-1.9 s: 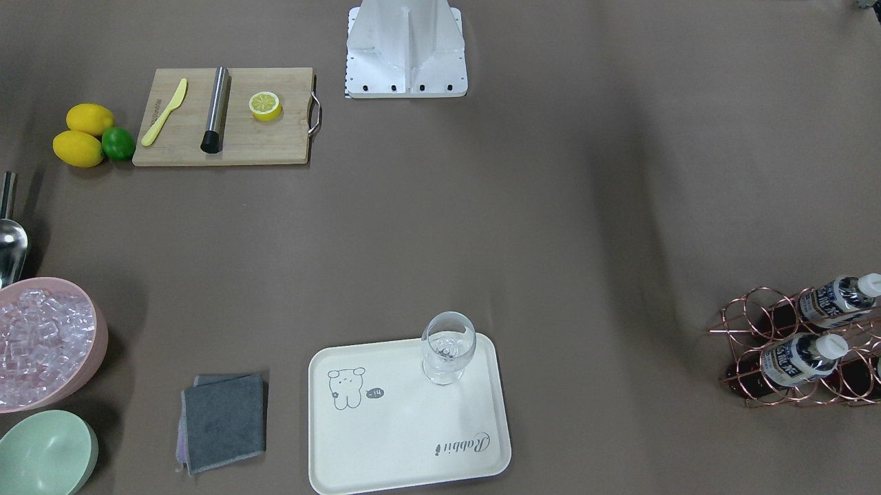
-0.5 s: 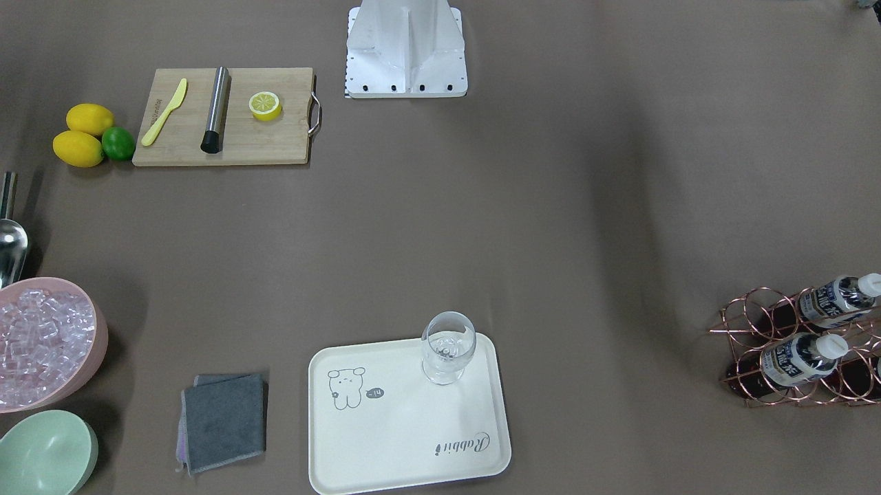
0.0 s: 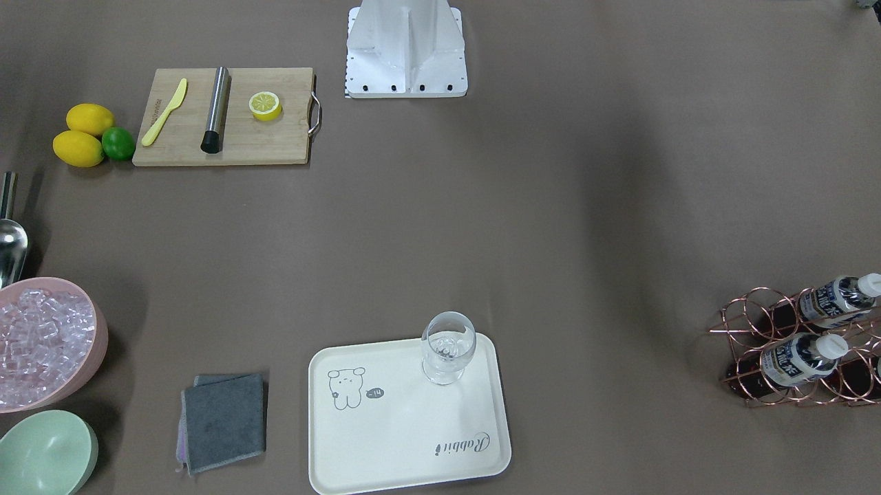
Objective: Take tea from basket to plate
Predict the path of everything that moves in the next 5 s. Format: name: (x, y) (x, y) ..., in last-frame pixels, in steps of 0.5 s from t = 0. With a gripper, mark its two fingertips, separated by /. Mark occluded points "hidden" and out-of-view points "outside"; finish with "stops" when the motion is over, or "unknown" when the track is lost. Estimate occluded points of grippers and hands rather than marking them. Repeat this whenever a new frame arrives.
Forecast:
copper wire basket: (815, 346) (815, 346) (815, 346) (815, 346) (815, 346) (815, 346) (815, 346) (815, 344) (817, 330) (816, 322) (811, 328)
tea bottle with white cap: (818, 307) (818, 307) (818, 307) (818, 307) (818, 307) (818, 307) (818, 307) (819, 304) (823, 290) (825, 283) (823, 292)
tea bottle with white cap: (876, 374) (876, 374) (876, 374) (876, 374) (876, 374) (876, 374) (876, 374) (876, 371) (876, 356) (876, 348) (876, 357)

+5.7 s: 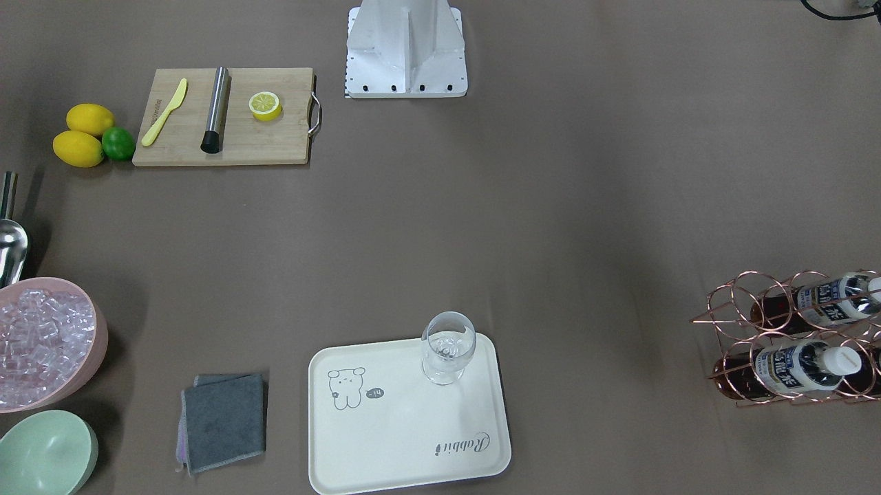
copper wire basket: (804, 337) (770, 320) (737, 303) (703, 286) (666, 284) (629, 281) (583, 267) (531, 242) (480, 218) (445, 204) (422, 198)
tea bottle with white cap: (785, 370) (741, 354) (698, 338) (655, 322) (620, 319) (585, 316) (541, 301) (490, 277) (440, 252) (402, 237) (375, 230)
tea bottle with white cap: (819, 304) (781, 288) (743, 273) (706, 257) (668, 253) (630, 249) (585, 234) (534, 211) (484, 188) (448, 176) (422, 171)
tea bottle with white cap: (876, 370) (842, 351) (809, 333) (776, 315) (740, 308) (704, 301) (657, 283) (603, 256) (548, 229) (511, 215) (485, 211)
robot's left gripper: outside outside (866, 277)/(853, 261) (816, 267)/(805, 251) (761, 251)/(751, 236) (711, 235)/(701, 220) (662, 217)/(652, 203) (587, 203)/(578, 189) (510, 174)/(502, 161) (456, 152)/(448, 140) (416, 129)/(409, 118)
robot's right gripper: outside outside outside (84, 210)/(24, 247) (132, 223)/(76, 264) (194, 215)/(136, 256) (270, 188)/(216, 231) (296, 156)/(244, 205) (296, 126)/(246, 180) (274, 78)/(227, 135) (281, 49)/(237, 105)

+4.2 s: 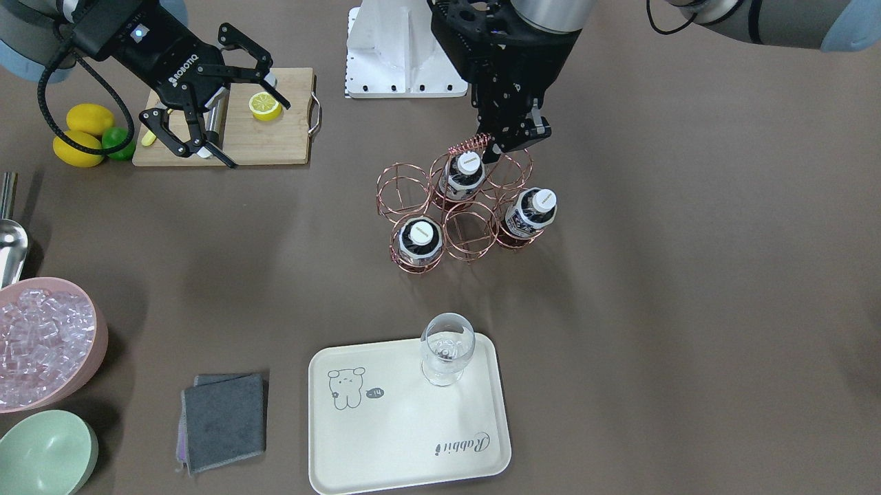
copper wire basket: (458, 208) (435, 202) (412, 196) (390, 190) (393, 175) (396, 162) stops
tea bottle with white cap: (418, 242) (391, 234) (363, 226) (336, 218) (342, 205) (347, 194) stops
tea bottle with white cap: (463, 179) (437, 174) (412, 170) (387, 165) (391, 153) (394, 142) stops
tea bottle with white cap: (526, 217) (500, 214) (474, 210) (449, 206) (451, 192) (453, 180) stops
robot's left gripper: (486, 165)/(479, 153) (436, 142)/(428, 130) (406, 121)/(399, 110) (395, 115)/(391, 105) stops
robot's right gripper: (287, 109)/(238, 164) (273, 62)/(228, 118) (285, 42)/(241, 99) (285, 70)/(242, 119) (279, 95)/(241, 143) (310, 120)/(276, 168) (335, 142)/(301, 188) (345, 150)/(315, 192) (350, 153)/(323, 192) (352, 159)/(328, 193) (353, 167)/(336, 190)

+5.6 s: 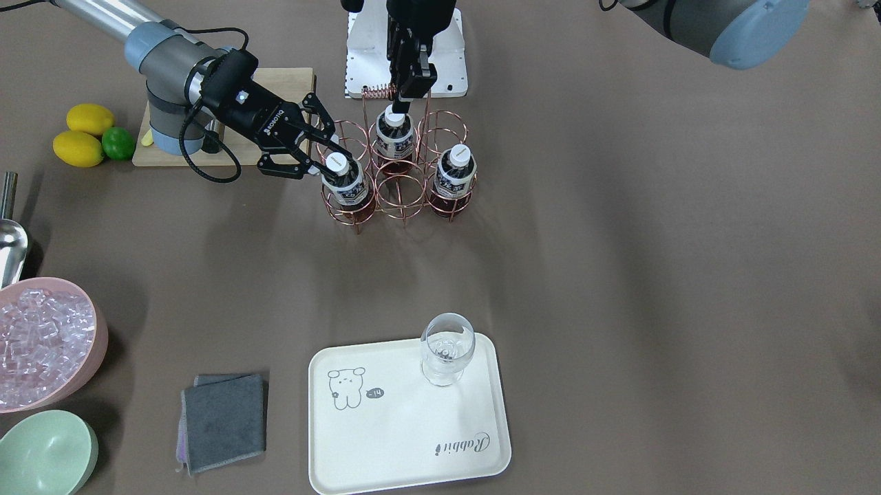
copper wire basket: (398, 162) (399, 160) (400, 158) (398, 162) (397, 165) (423, 194) (451, 226) (486, 250) (542, 246) (598, 243) (657, 242)
tea bottle with white cap: (347, 187) (344, 167) (339, 149) (311, 154) (284, 159) (295, 222) (310, 288) (323, 345) (332, 361) (341, 378) (348, 391)
tea bottle with white cap: (395, 140) (399, 137) (402, 135) (398, 137) (395, 139) (422, 167) (451, 196) (486, 219) (545, 214) (603, 209) (663, 206)
tea bottle with white cap: (454, 180) (455, 181) (456, 181) (455, 181) (454, 180) (484, 208) (517, 238) (555, 260) (615, 257) (674, 253) (736, 251)
robot's left gripper: (399, 117)/(395, 106) (399, 117)/(396, 107) (400, 118)/(396, 107) (401, 118)/(397, 108) (405, 121)/(401, 111) (419, 130)/(415, 119) (456, 145)/(452, 134) (519, 163)/(514, 150) (588, 179)/(580, 166) (677, 187)/(666, 173) (782, 190)/(768, 177)
robot's right gripper: (350, 160)/(339, 177) (346, 135)/(334, 153) (335, 111)/(323, 130) (314, 107)/(300, 127) (270, 115)/(253, 136) (267, 190)/(246, 209) (296, 285)/(273, 304) (329, 338)/(305, 356) (331, 369)/(306, 388) (349, 379)/(325, 395) (349, 388)/(325, 404)

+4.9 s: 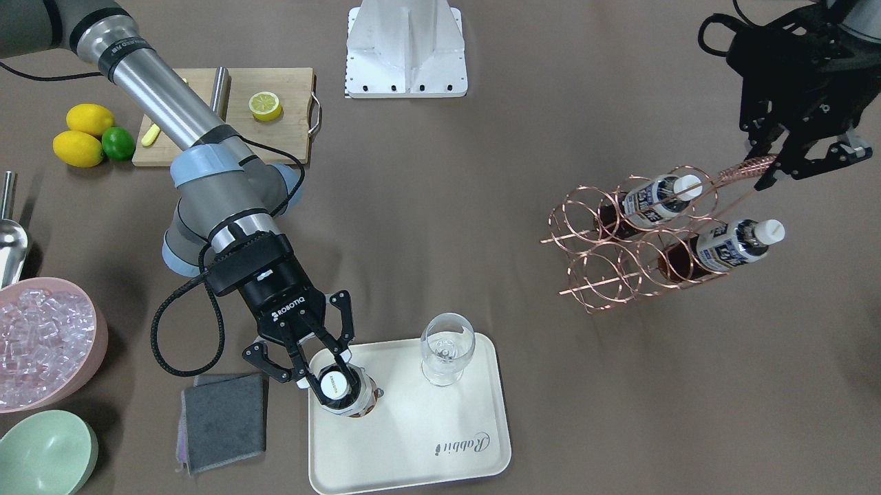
copper wire basket: (641, 241) (709, 248) (743, 243) (758, 232) (771, 231) (782, 242) (793, 253) stops
tea bottle with white cap: (648, 205) (714, 211) (749, 209) (766, 203) (782, 204) (797, 214) (813, 224) (811, 226) (804, 225) stops
tea bottle with white cap: (720, 250) (790, 254) (820, 256) (828, 256) (838, 261) (850, 274) (862, 286) (861, 285) (856, 280) stops
robot's left gripper: (758, 190)/(745, 177) (850, 187)/(835, 174) outside/(878, 169) outside outside outside outside outside outside outside outside
robot's right gripper: (351, 386)/(328, 401) (346, 391)/(322, 406) (347, 390)/(324, 404) (353, 387)/(328, 403) (361, 378)/(321, 404) (377, 351)/(314, 394) (371, 320)/(306, 365) (317, 266)/(253, 313) (164, 253)/(94, 298) (53, 257)/outside (14, 211)/outside

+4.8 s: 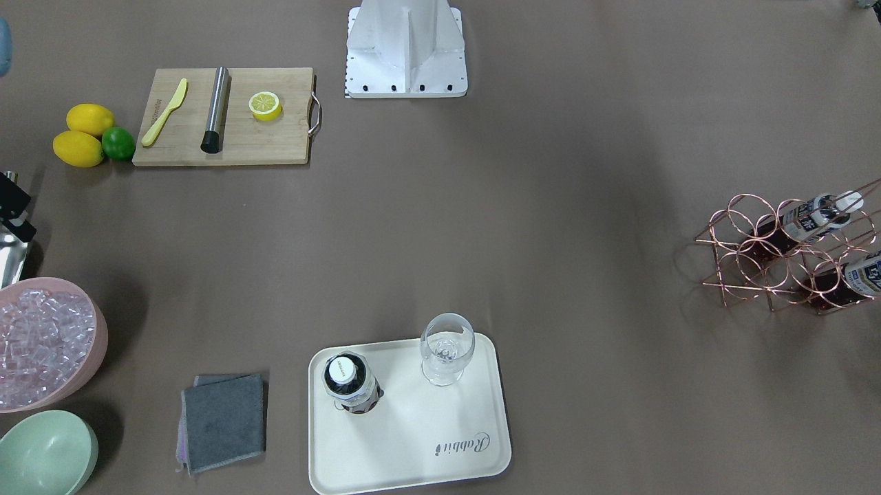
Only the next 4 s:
robot's right gripper: (31, 238)/outside outside outside outside outside outside outside outside outside

